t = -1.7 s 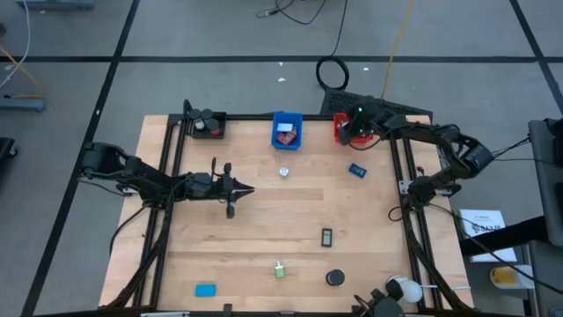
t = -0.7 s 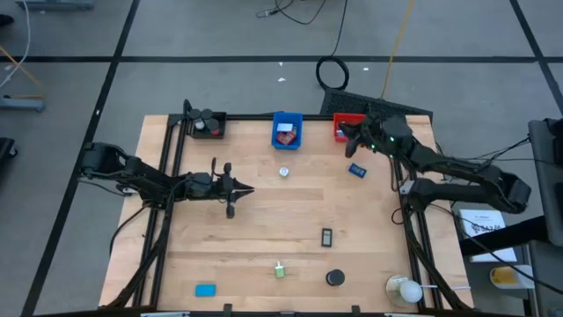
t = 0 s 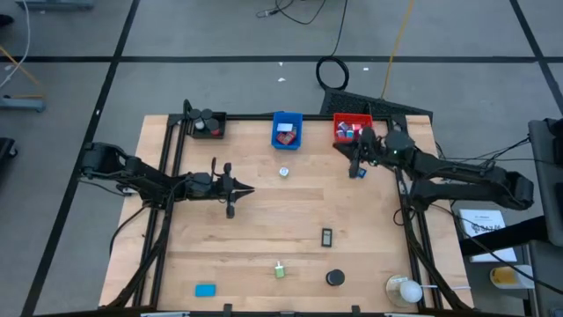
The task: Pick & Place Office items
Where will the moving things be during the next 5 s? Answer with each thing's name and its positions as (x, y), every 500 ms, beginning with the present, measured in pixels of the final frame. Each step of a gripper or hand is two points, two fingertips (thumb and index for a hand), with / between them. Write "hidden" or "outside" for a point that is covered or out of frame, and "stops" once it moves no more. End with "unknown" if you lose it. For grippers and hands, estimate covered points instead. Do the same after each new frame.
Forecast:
black rectangular eraser: (326, 238) (326, 238) (326, 238) (326, 238) (326, 238) hidden hidden hidden (314, 220) (302, 213) (292, 207)
robot's left gripper: (255, 189)/(255, 191) (255, 189)/(255, 191) (258, 189)/(259, 191) (268, 201)/(269, 203) (264, 218)/(264, 221) (260, 216)/(260, 218) stops
robot's right gripper: (333, 144)/(333, 144) (329, 174)/(329, 174) (332, 189)/(332, 189) (328, 198)/(328, 198) (325, 208)/(325, 207) (333, 237)/(328, 225) (330, 243)/(321, 231) (328, 237)/(324, 231) (315, 221)/(315, 219) (300, 206)/(300, 204) (292, 208)/(292, 206)

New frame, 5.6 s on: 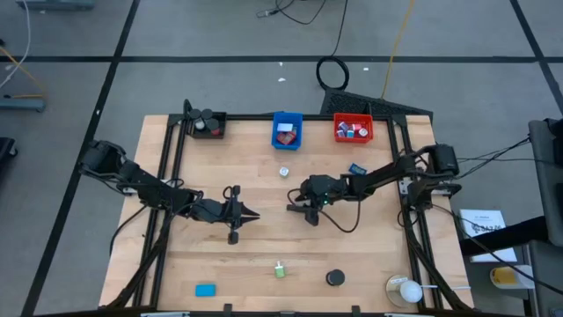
black rectangular eraser: (295, 209) (295, 209) (295, 209) (295, 206) (296, 203) (296, 179) (283, 139) (285, 125) hidden hidden hidden
robot's left gripper: (260, 216)/(260, 218) (263, 213)/(263, 216) (282, 204)/(284, 215) (290, 199)/(292, 214) (291, 205)/(292, 210) (290, 178)/(291, 181) (273, 132)/(275, 134) (279, 126)/(282, 127) (280, 127)/(283, 129) (277, 126)/(284, 129) (273, 127)/(274, 128)
robot's right gripper: (293, 210)/(294, 201) (312, 195)/(312, 189) (312, 184)/(312, 184) (319, 187)/(319, 186) (324, 184)/(324, 184) stops

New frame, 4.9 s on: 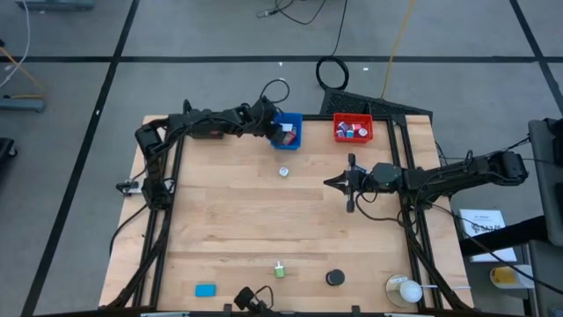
robot's left gripper: (273, 127)/(276, 129) (274, 137)/(274, 137) (261, 168)/(261, 169) (263, 181)/(263, 182) (265, 188)/(264, 190) (261, 203)/(261, 205) (244, 233)/(244, 237) (228, 249)/(227, 261) (228, 255)/(227, 263) (223, 272)/(222, 284) (205, 285)/(207, 305)
robot's right gripper: (324, 182)/(324, 182) (324, 183)/(324, 183) (323, 181)/(323, 181) (323, 181)/(323, 181) (323, 170)/(323, 170) (318, 169)/(318, 169) (318, 172)/(318, 172) stops

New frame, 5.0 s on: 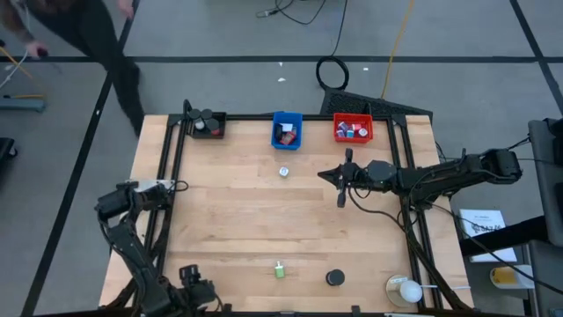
light blue eraser: hidden hidden hidden hidden (294, 199) (293, 199) (293, 198) (293, 198) (293, 198) (291, 187) (284, 138)
passerby's right hand: (124, 14)/(130, 18) (98, 101)/(106, 105) (77, 171)/(87, 174) outside outside outside outside outside outside outside outside
robot's left gripper: (205, 285)/(207, 305) (203, 276)/(205, 294) (213, 270)/(214, 280) (254, 223)/(254, 232) (289, 195)/(289, 204) (289, 187)/(288, 201) (268, 185)/(268, 189) (252, 182)/(252, 183) stops
robot's right gripper: (318, 174)/(318, 174) (318, 174)/(318, 174) (318, 173)/(318, 173) (318, 174)/(318, 174) (318, 173)/(318, 173) (319, 173)/(319, 173) (315, 176)/(316, 172) (296, 196)/(298, 185) (294, 205)/(295, 192) (293, 200)/(294, 192) (287, 139)/(292, 133)

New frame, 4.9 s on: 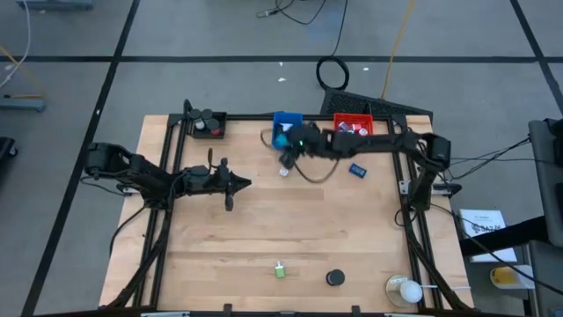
light blue eraser: (283, 140) (287, 129) stops
robot's right gripper: (284, 147)/(289, 141) (288, 126)/(294, 122) (288, 128)/(294, 123) (284, 132)/(291, 125) (277, 160)/(277, 158) (279, 171)/(283, 163) (278, 175)/(283, 166) (280, 175)/(283, 169) (285, 176)/(288, 170) (304, 183)/(308, 176) (304, 185)/(308, 176)

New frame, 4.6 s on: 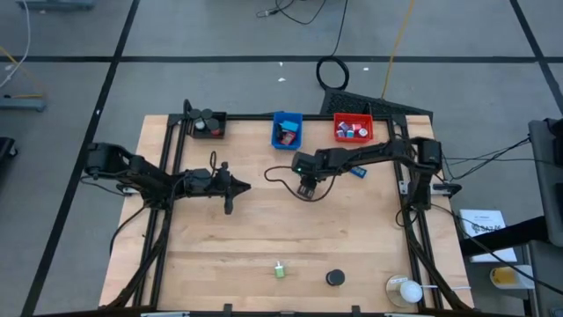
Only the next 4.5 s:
robot's left gripper: (251, 186)/(252, 188) (251, 186)/(252, 188) (251, 186)/(252, 188) (251, 186)/(252, 188) (251, 186)/(251, 187) (251, 184)/(251, 186) (250, 186)/(250, 188) (252, 187)/(253, 189) (259, 195)/(259, 197) (258, 196)/(258, 198)
robot's right gripper: (304, 182)/(308, 175) (305, 185)/(309, 176) (305, 183)/(308, 177) (328, 147)/(333, 142) (344, 123)/(350, 121) (344, 127)/(352, 123) (351, 129)/(355, 126) (351, 189)/(351, 189) (344, 232)/(344, 232) (339, 264)/(337, 251)

